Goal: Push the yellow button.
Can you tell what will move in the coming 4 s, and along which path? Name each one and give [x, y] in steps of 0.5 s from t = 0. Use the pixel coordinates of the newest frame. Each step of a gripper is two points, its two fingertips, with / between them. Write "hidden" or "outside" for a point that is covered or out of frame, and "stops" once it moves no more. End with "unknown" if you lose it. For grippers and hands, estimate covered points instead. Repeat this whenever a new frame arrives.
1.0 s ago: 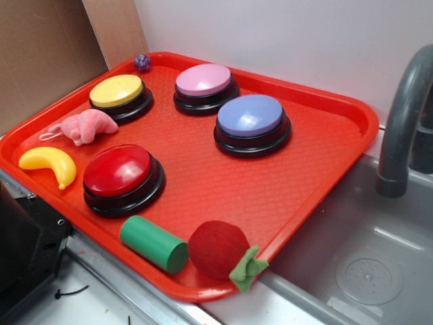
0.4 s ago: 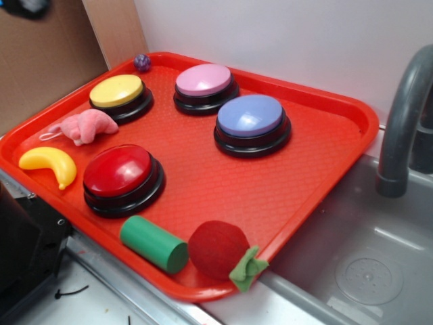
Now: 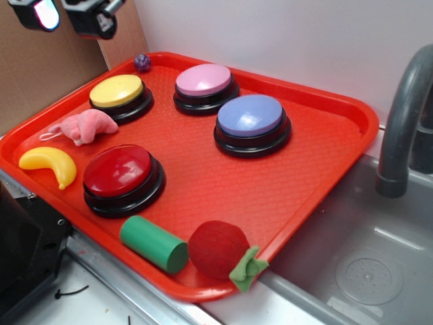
robot's right gripper: [56, 26]/[102, 30] [80, 51]/[128, 46] [99, 78]/[143, 75] [106, 89]/[149, 86] [98, 96]/[143, 96] [89, 78]/[136, 78] [84, 54]/[131, 53] [82, 46]/[129, 43] [76, 40]/[124, 38]

